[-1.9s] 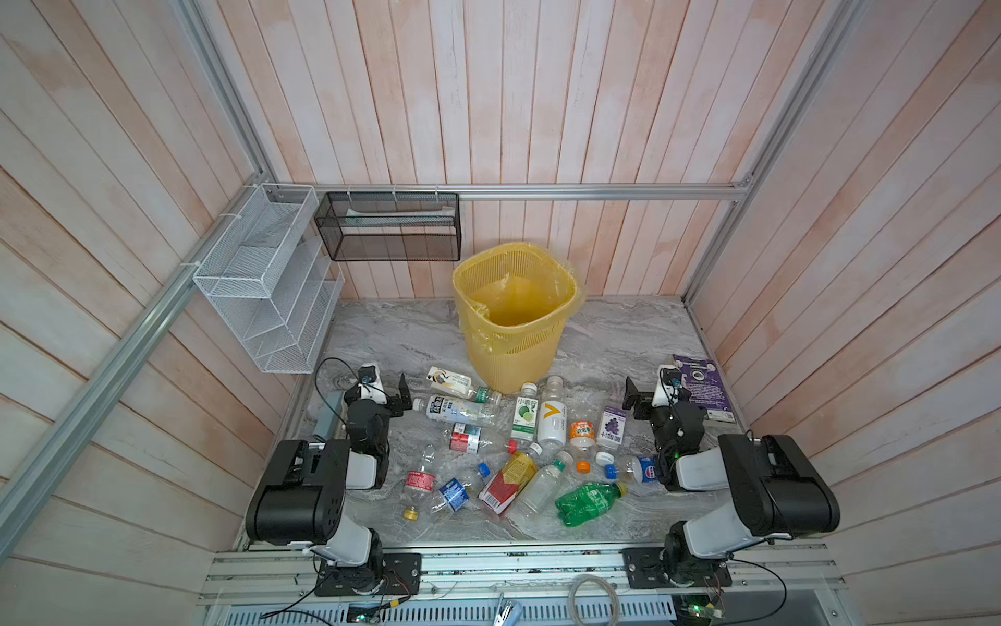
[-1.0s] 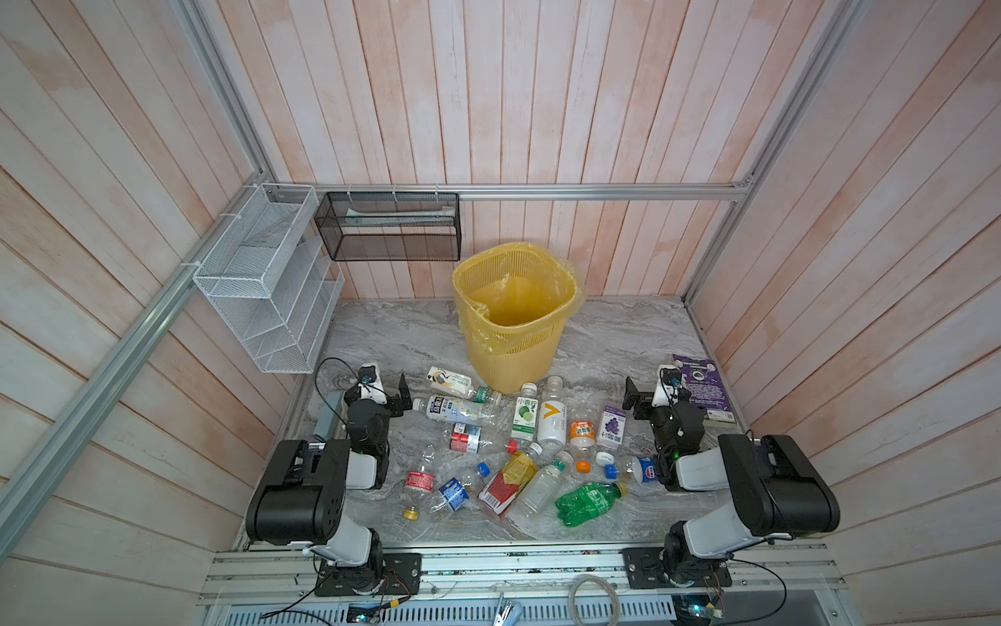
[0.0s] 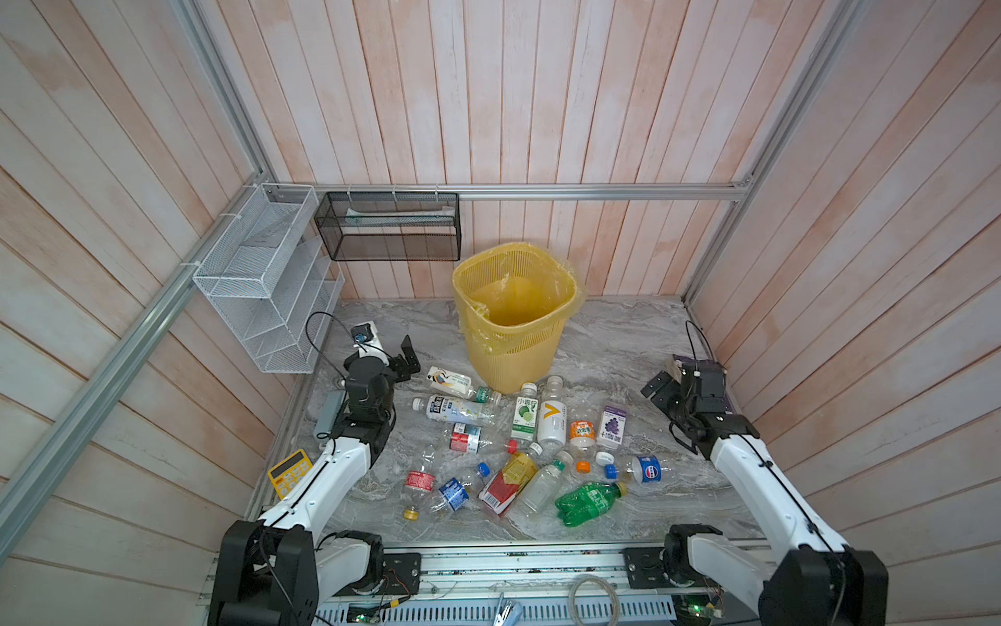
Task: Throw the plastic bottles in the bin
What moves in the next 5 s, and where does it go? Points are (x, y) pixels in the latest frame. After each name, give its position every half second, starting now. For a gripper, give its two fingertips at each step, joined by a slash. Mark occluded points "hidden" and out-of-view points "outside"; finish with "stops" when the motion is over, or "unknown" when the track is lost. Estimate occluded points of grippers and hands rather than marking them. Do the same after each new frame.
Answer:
clear bottle with blue label and blue cap: (641, 469) (641, 469) (641, 469) (649, 463) (686, 385) (644, 259) (523, 288) hidden hidden hidden hidden
left gripper: (371, 335)/(407, 335) (377, 333)/(411, 333) (378, 332)/(413, 332) (376, 333)/(411, 334) (372, 332)/(407, 333) (369, 339)/(407, 339) (373, 349)/(409, 351) (393, 356)/(426, 359) (466, 398)/(491, 407) (497, 444)/(518, 463) (508, 465)/(527, 487)
right gripper: (643, 390)/(668, 372) (652, 424)/(679, 410) (638, 451)/(657, 482) (643, 447)/(658, 476) (671, 386)/(685, 378) (630, 270)/(638, 243) (568, 253)/(564, 224) (580, 315)/(576, 287) (615, 379)/(616, 352) (618, 382)/(622, 357) (619, 383)/(624, 358)

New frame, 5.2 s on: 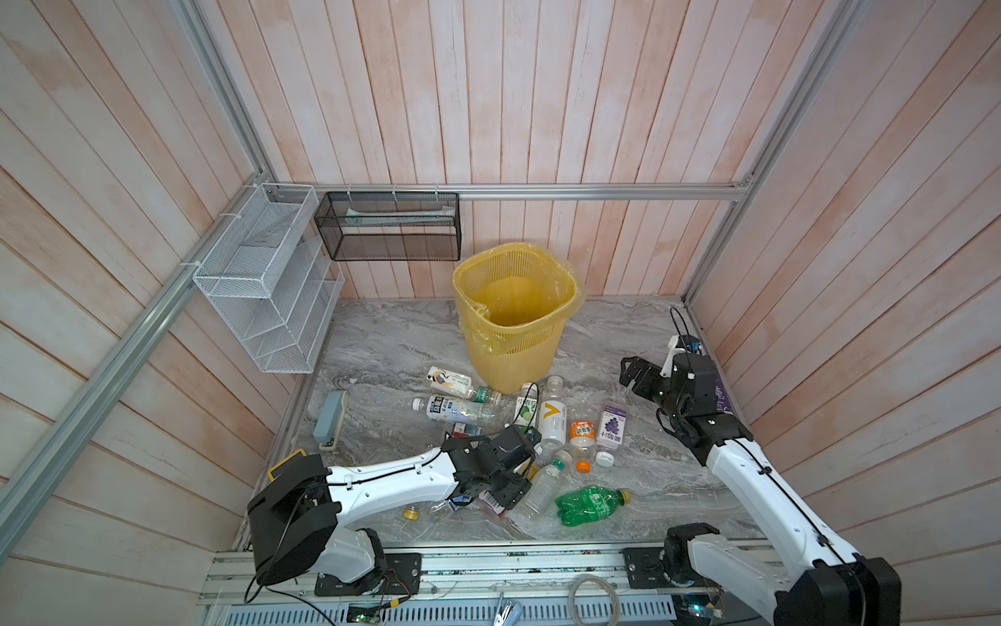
yellow drink bottle with red label: (510, 479) (510, 479) (513, 478) (505, 426) (488, 331) (493, 323) (496, 318) hidden hidden hidden hidden
clear bottle with purple label: (612, 429) (612, 429) (612, 429) (612, 429) (612, 429) (612, 429) (612, 429) (612, 429) (612, 429) (613, 430) (633, 387)
left gripper: (507, 466)/(526, 488) (505, 469)/(526, 490) (507, 469)/(526, 487) (494, 424)/(520, 436) (471, 329)/(507, 331) (479, 287)/(516, 287) (479, 276)/(517, 275) (462, 324)/(500, 325) (448, 334)/(485, 334) (442, 336)/(479, 338) (425, 346)/(461, 347)
right gripper: (619, 383)/(624, 358) (619, 385)/(624, 360) (620, 385)/(624, 360) (626, 388)/(632, 363) (636, 390)/(645, 365) (639, 392)/(648, 366) (635, 399)/(644, 372) (616, 416)/(628, 390) (600, 425)/(611, 400) (597, 428)/(612, 406) (619, 392)/(630, 364)

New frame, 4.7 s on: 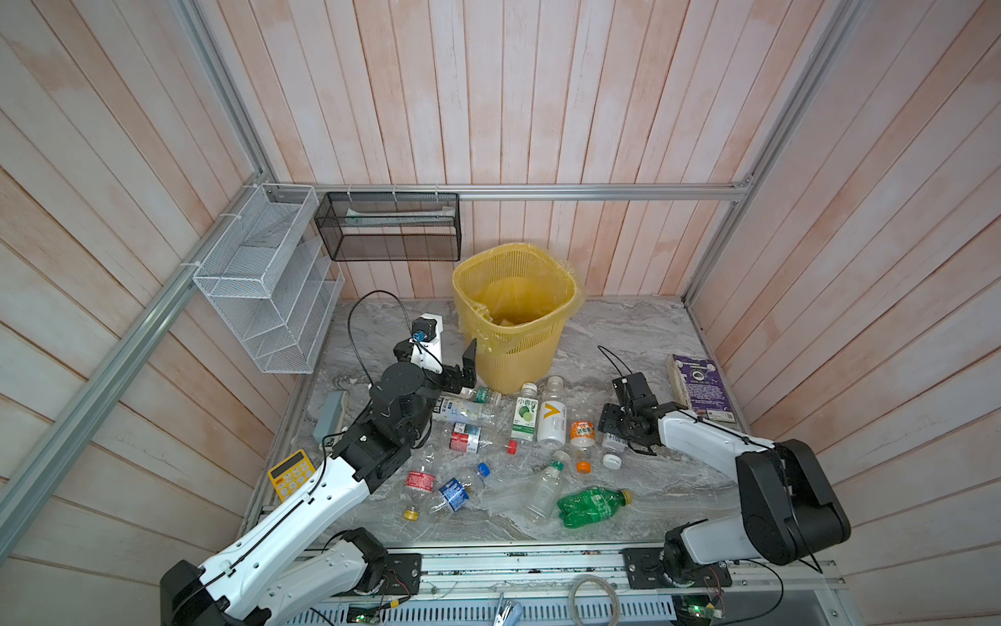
clear bottle with purple label: (615, 432) (648, 347) (618, 260) (530, 297) (513, 322) stops
clear bottle with green neck band: (544, 488) (544, 488) (544, 488) (544, 488) (544, 488) (544, 488) (544, 488) (544, 488) (544, 488) (544, 475) (543, 449)
left gripper: (438, 338)/(475, 340) (414, 352)/(448, 354) (399, 368)/(431, 370) (398, 374)/(431, 377) (416, 377)/(448, 381) (487, 417)/(514, 429) (538, 465)/(562, 485) (538, 480)/(563, 501) (540, 483)/(562, 502) (538, 472)/(559, 490) (532, 449)/(554, 466)
right gripper: (601, 430)/(615, 408) (634, 358)/(643, 326) (607, 278)/(606, 241) (564, 260)/(556, 226) (590, 337)/(588, 308) (624, 391)/(630, 367) (636, 398)/(643, 376) stops

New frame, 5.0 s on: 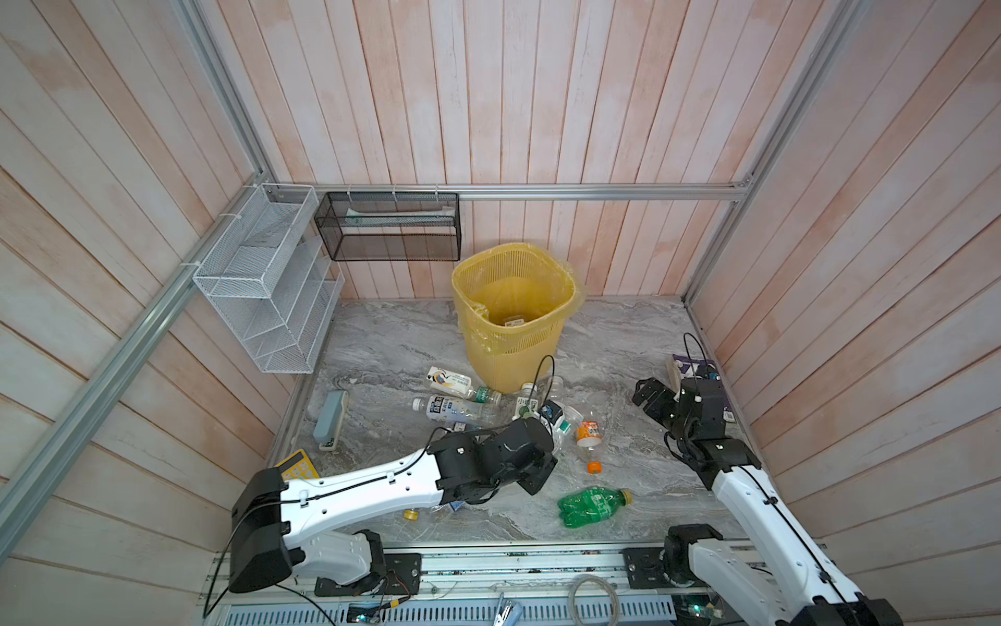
clear bottle with green neck band: (543, 448) (523, 331) (507, 238) (500, 310) stops
clear bottle with orange label and cap: (588, 435) (586, 435) (585, 435) (585, 435) (585, 435) (585, 435) (587, 436) (599, 398) (627, 287) (536, 295) (522, 318)
left gripper: (532, 448)/(554, 465) (508, 337)/(536, 345) (496, 262)/(529, 264) (469, 292)/(504, 293) (421, 333)/(456, 330) (403, 348)/(436, 342) (400, 350)/(433, 344) (394, 361)/(425, 356) (396, 381)/(426, 378) (400, 386)/(431, 386) (416, 387)/(447, 388)
right gripper: (632, 402)/(638, 380) (631, 401)/(636, 379) (630, 401)/(634, 379) (624, 403)/(628, 380) (586, 410)/(592, 386) (571, 425)/(577, 402) (573, 436)/(579, 413) (585, 403)/(589, 380) (612, 303)/(616, 262) (542, 270)/(539, 239) (577, 300)/(572, 263)

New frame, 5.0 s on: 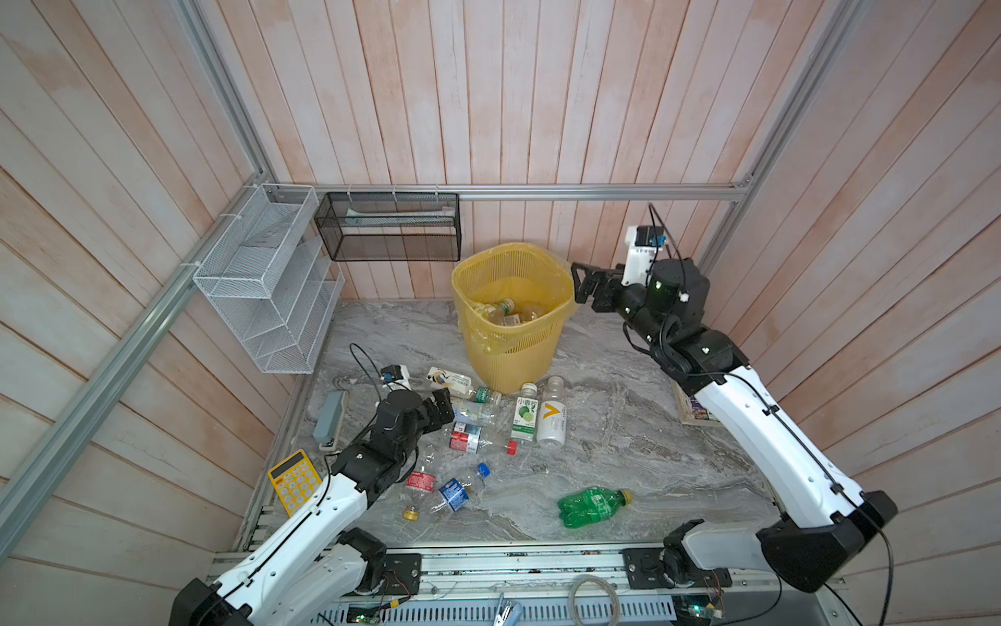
green bottle with yellow cap: (593, 504) (593, 504) (593, 504) (593, 504) (601, 499) (589, 451) (525, 334) (507, 299) (522, 314) stops
left gripper: (416, 387)/(447, 388) (511, 411)/(539, 424) (570, 464)/(588, 489) (592, 494)/(604, 524) (594, 487)/(605, 515) (574, 441)/(595, 463) (508, 332)/(543, 341) (491, 280)/(525, 282) (487, 295)/(522, 298) (441, 334)/(475, 334) (399, 364)/(431, 359)
right gripper: (577, 300)/(572, 263) (623, 388)/(631, 364) (643, 418)/(654, 398) (646, 424)/(657, 405) (647, 423)/(657, 404) (646, 421)/(654, 401) (637, 416)/(638, 391) (629, 416)/(625, 387) (616, 416)/(610, 389) (584, 418)/(578, 394) (550, 423)/(550, 402)

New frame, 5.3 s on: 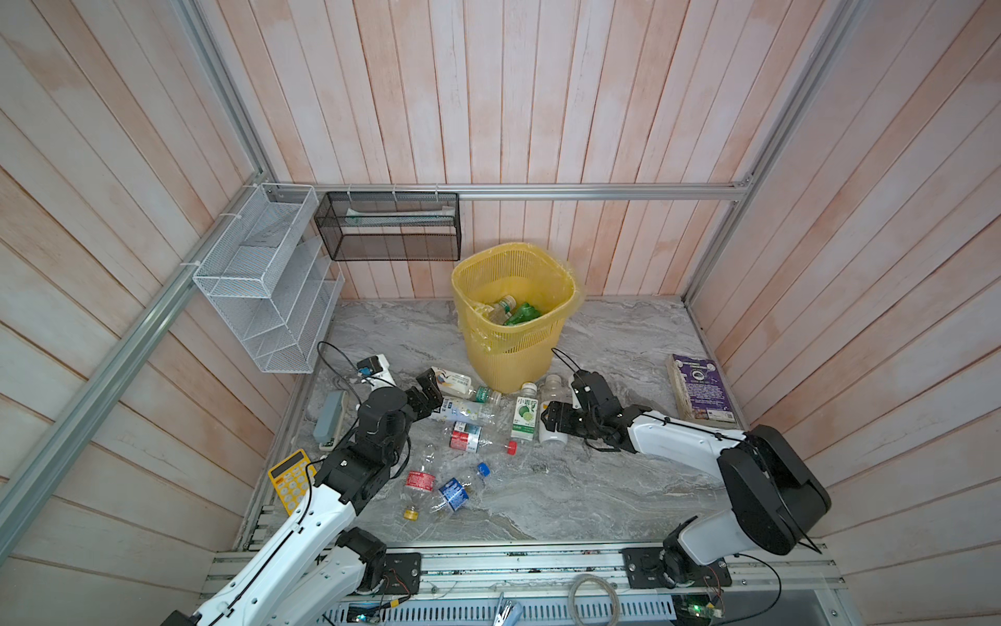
bottle with white label and yellow V: (554, 412) (563, 395) (602, 339) (619, 266) (564, 295) (526, 315) stops
bottle with green and white label: (526, 413) (526, 413) (526, 413) (526, 413) (526, 413) (526, 413) (526, 413) (526, 413) (544, 399) (580, 363) (623, 279)
left gripper: (400, 372)/(432, 368) (402, 376)/(433, 372) (402, 385)/(432, 383) (402, 398)/(432, 398) stops
right gripper: (543, 426)/(547, 404) (553, 420)/(555, 398) (589, 386)/(585, 353) (606, 320)/(603, 274) (587, 307)/(584, 264) (571, 339)/(569, 304) (546, 401)/(547, 375) (511, 424)/(515, 399) (529, 422)/(532, 396) (562, 399)/(563, 370) (594, 330)/(596, 283)

